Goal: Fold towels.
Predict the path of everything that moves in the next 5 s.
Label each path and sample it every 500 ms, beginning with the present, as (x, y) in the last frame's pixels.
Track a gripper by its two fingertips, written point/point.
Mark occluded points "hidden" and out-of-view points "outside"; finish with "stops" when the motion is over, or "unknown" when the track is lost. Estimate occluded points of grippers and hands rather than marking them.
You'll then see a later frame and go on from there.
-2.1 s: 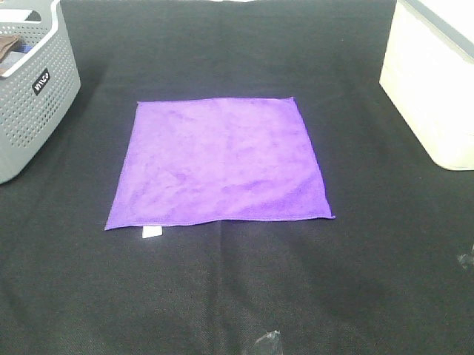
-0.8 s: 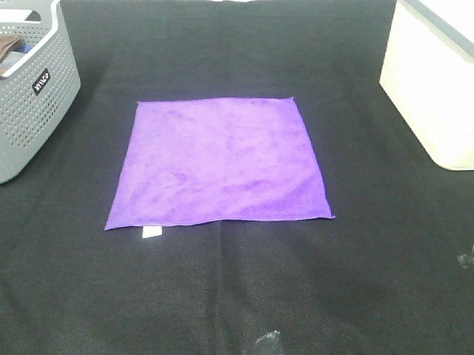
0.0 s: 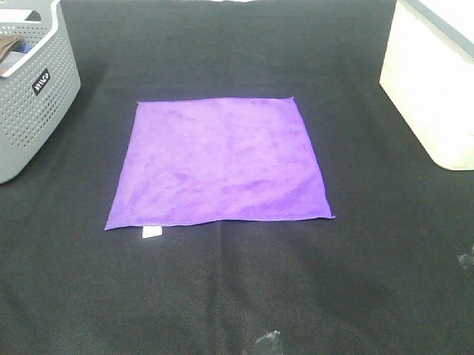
left gripper: outside outside outside outside outside outside outside (99, 172)/(36, 188) (119, 184)/(62, 201) (136, 197)/(84, 213) (148, 194)/(97, 209)
right gripper: outside outside outside outside outside outside outside (312, 163)/(368, 182) (308, 176)/(359, 197) (314, 175)/(362, 197) (304, 178)/(348, 196)

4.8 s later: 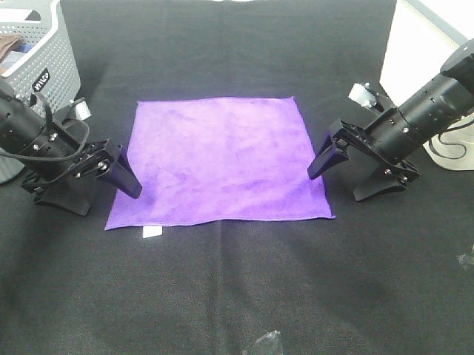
purple towel: (220, 163) (221, 162) (223, 162) (225, 162) (222, 165) (212, 180) (209, 206) (212, 194) (213, 189) stops
left gripper: (138, 195)/(86, 212) (163, 192)/(113, 204) (188, 190)/(139, 197) (174, 200)/(152, 204) (153, 212)/(148, 213) (117, 229)/(112, 229) (80, 233)/(74, 234) (98, 191)/(92, 191) (126, 170)/(120, 171) (141, 168)/(135, 169) (150, 170)/(135, 172)
right gripper: (311, 175)/(357, 197) (293, 181)/(335, 195) (274, 186)/(313, 192) (283, 194)/(301, 196) (291, 200)/(297, 200) (302, 207)/(308, 206) (330, 226)/(337, 226) (321, 183)/(327, 182) (297, 161)/(303, 160) (302, 162)/(308, 163) (296, 169)/(313, 173)

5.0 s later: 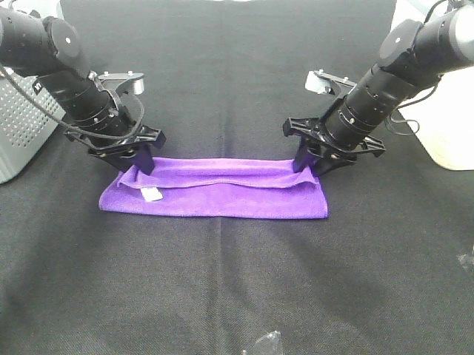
left gripper: (150, 170)/(135, 172) (150, 174)/(104, 166) (150, 152)/(107, 147) (140, 146)/(95, 145) (123, 154)/(86, 159) (121, 158)/(88, 167) (116, 173)/(81, 183) (125, 173)/(88, 184) (134, 174)/(96, 184) (146, 177)/(105, 185) (158, 179)/(114, 186)
right gripper: (296, 169)/(313, 173) (292, 177)/(329, 182) (296, 147)/(335, 153) (312, 140)/(355, 145) (331, 137)/(376, 141) (341, 125)/(389, 130) (344, 125)/(392, 129) (344, 125)/(392, 130) (344, 125)/(391, 130) (342, 123)/(389, 130) (341, 122)/(388, 129)

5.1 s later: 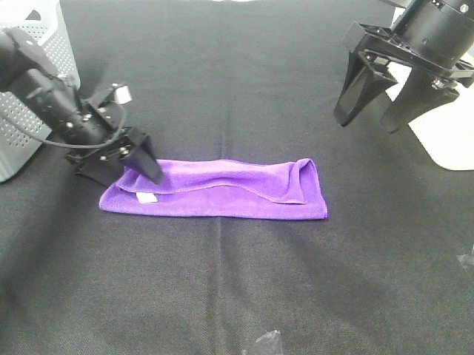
purple towel: (216, 189) (221, 189) (224, 189) (221, 188) (223, 183) (242, 177) (267, 183) (290, 187) stops
left gripper: (159, 180)/(116, 186) (178, 179)/(131, 189) (180, 180)/(138, 189) (162, 179)/(137, 184) (156, 167)/(147, 168) (206, 141)/(199, 142) (276, 163)/(270, 163) (357, 168)/(309, 164) (338, 131)/(290, 126) (228, 59)/(181, 47) outside
right gripper: (341, 122)/(387, 129) (340, 122)/(387, 129) (339, 122)/(387, 129) (342, 116)/(388, 122) (351, 97)/(397, 104) (372, 61)/(423, 69) (388, 38)/(440, 49) (392, 32)/(445, 42) (407, 19)/(457, 30) (430, 0)/(472, 15) outside

